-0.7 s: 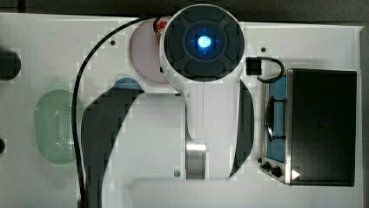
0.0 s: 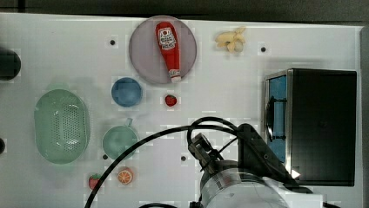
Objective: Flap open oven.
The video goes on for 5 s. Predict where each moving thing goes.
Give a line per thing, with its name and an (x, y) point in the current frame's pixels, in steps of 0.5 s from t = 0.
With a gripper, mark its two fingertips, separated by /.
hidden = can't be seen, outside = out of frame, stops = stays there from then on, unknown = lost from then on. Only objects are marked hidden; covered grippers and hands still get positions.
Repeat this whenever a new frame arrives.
blue oven door with black handle: (277, 118) (277, 118) (277, 118) (277, 118) (277, 118) (277, 118) (277, 118) (277, 118) (269, 118) (256, 117) (247, 117)
gripper: (227, 177)/(204, 147) (214, 156)/(205, 144) (234, 146)/(226, 137) (278, 127)/(268, 122) (290, 127)/(279, 125) (292, 129)/(282, 127) (287, 120)/(277, 119) (283, 119)/(274, 119) (263, 116)/(254, 117) (242, 117)/(234, 117) (231, 118)/(223, 119)

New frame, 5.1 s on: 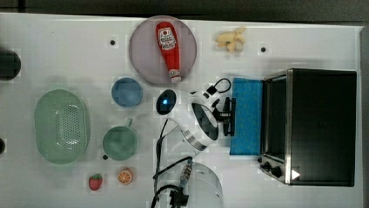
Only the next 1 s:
gripper: (228, 120)/(221, 120) (224, 119)/(217, 120) (209, 109)/(202, 107)

